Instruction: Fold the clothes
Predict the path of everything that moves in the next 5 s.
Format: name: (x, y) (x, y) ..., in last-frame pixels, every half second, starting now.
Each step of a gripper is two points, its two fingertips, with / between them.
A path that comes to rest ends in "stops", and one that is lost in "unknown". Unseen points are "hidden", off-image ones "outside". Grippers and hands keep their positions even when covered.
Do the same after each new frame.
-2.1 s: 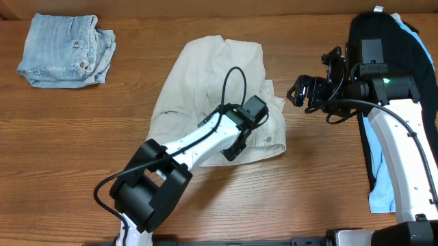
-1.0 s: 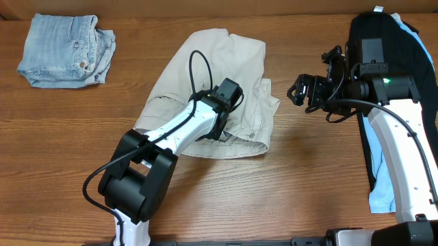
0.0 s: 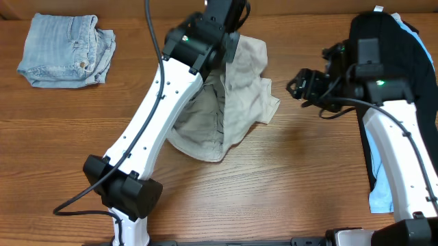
beige shorts: (219, 98) (218, 82) (224, 83) (226, 81) (227, 70) (240, 64) (255, 66) (242, 99) (250, 92) (243, 153) (239, 132)
robot's left gripper: (215, 33)/(215, 33) (218, 9)/(218, 9) (219, 4)/(219, 4) outside outside (148, 6)/(148, 6) (105, 2)/(105, 2) (92, 34)/(92, 34) (88, 48)/(88, 48) (69, 96)/(69, 96) (130, 71)/(131, 71)
robot's right gripper: (284, 87)/(307, 96) (224, 105)/(246, 110) (205, 118)/(228, 128) (209, 132)/(221, 140) (228, 135)/(228, 135) (337, 67)/(337, 67) (380, 54)/(380, 54) (388, 65)/(388, 65) (391, 85)/(391, 85) (401, 125)/(401, 125) (350, 72)/(351, 72)

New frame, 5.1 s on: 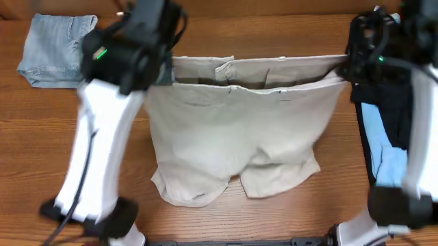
beige shorts: (239, 124) (237, 112) (231, 111) stops
robot's left gripper: (142, 68)/(142, 68) (157, 26)/(167, 26) (133, 6)/(170, 7) (143, 33)/(181, 39) (145, 36)/(182, 43) (148, 39)/(184, 46) stops
robot's right gripper: (341, 73)/(341, 73) (307, 39)/(317, 39) (283, 36)/(313, 39) (288, 80)/(315, 89) (288, 120)/(317, 129) (298, 159)/(319, 167) (304, 154)/(320, 161) (316, 157)/(317, 157) (304, 150)/(326, 160) (304, 154)/(319, 160) (324, 163)/(325, 163)

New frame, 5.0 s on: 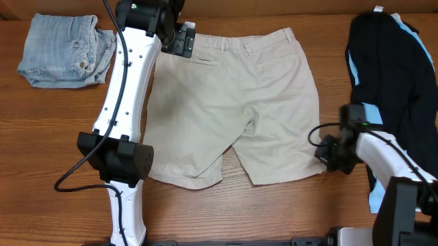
beige shorts: (232, 111) (235, 113) (236, 113) (237, 113) (223, 129) (216, 131) (216, 128) (221, 123) (230, 120) (234, 120) (222, 125)
robot's left gripper: (148, 39)/(184, 47) (149, 38)/(185, 45) (180, 37)/(207, 52) (185, 64)/(208, 77) (151, 103)/(181, 106) (141, 107)/(171, 107) (108, 44)/(146, 40) (109, 20)/(150, 20) (145, 22)/(178, 35) (211, 46)/(230, 67) (194, 68)/(217, 83)
robot's right gripper: (324, 163)/(325, 163) (326, 163)/(338, 177) (339, 125)/(365, 147) (338, 126)/(365, 148) (321, 124)/(349, 141) (280, 128)/(309, 138) (294, 123)/(295, 124) (309, 87)/(309, 87) (324, 81)/(345, 91) (304, 107)/(329, 121) (302, 111)/(328, 125)

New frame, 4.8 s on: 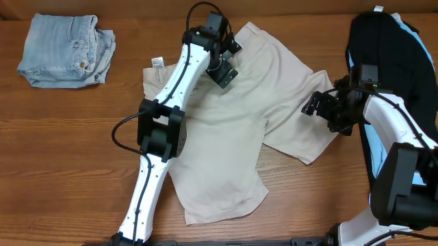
beige shorts: (234, 120) (203, 131) (200, 132) (198, 133) (198, 133) (198, 133) (198, 133) (201, 132) (214, 126) (220, 123) (220, 120)
robot's left gripper: (207, 61)/(228, 79) (150, 96)/(178, 97) (138, 102)/(168, 99) (99, 53)/(141, 48) (63, 57)/(114, 51) (4, 92)/(71, 76) (65, 96)/(115, 87) (91, 91)/(133, 86) (96, 92)/(136, 87) (98, 94)/(137, 90) (96, 99)/(136, 95)
robot's right gripper: (303, 111)/(328, 125) (299, 113)/(324, 126) (307, 102)/(335, 116) (319, 115)/(351, 129) (324, 133)/(358, 148) (309, 141)/(343, 151) (262, 172)/(294, 179) (260, 172)/(277, 173) (288, 158)/(289, 158) (298, 124)/(303, 126) (293, 108)/(321, 117)

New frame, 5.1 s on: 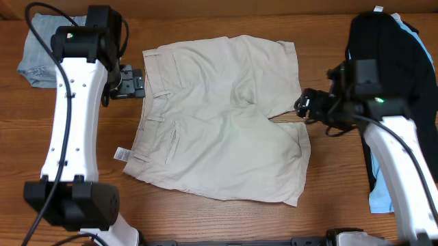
beige shorts: (220, 120) (220, 120) (220, 120) (220, 120) (220, 120) (222, 118) (224, 114) (220, 99) (216, 123) (214, 120) (209, 113)
robot's left gripper: (94, 98)/(134, 94) (72, 116)/(120, 106) (112, 143)/(150, 135) (129, 176)/(162, 165) (136, 184)/(163, 174) (150, 171)/(151, 170) (146, 149)/(146, 149) (134, 142)/(134, 142) (122, 160)/(122, 160) (131, 134)/(131, 134) (128, 108)/(128, 108)
robot's right gripper: (297, 106)/(327, 115) (307, 130)/(339, 142) (282, 157)/(311, 172) (280, 181)/(306, 198) (284, 186)/(307, 200) (284, 194)/(298, 202) (292, 194)/(292, 194) (311, 135)/(311, 135) (322, 137)/(323, 137) (305, 88)/(305, 88) (294, 57)/(295, 57)

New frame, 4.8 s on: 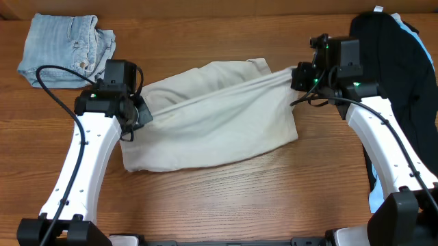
beige shorts: (211, 116) (205, 109) (205, 110) (204, 111) (203, 111) (228, 117) (238, 120) (240, 120) (240, 120) (222, 119) (191, 113)
robot's left gripper: (132, 120)/(132, 120) (121, 103)/(121, 103) (94, 112)/(124, 96) (111, 110)/(144, 99) (116, 114)/(149, 104) (126, 113)/(159, 104) (134, 126)/(165, 122) (147, 126)/(173, 124) (165, 124)/(169, 123) (156, 120)/(157, 120) (134, 88)/(135, 88)
robot's right gripper: (296, 71)/(296, 71) (279, 55)/(279, 55) (267, 69)/(294, 75) (277, 102)/(297, 105) (280, 120)/(280, 120) (314, 138)/(314, 138) (317, 130)/(334, 142) (325, 103)/(349, 115) (328, 96)/(349, 106) (327, 89)/(333, 91) (279, 105)/(281, 106)

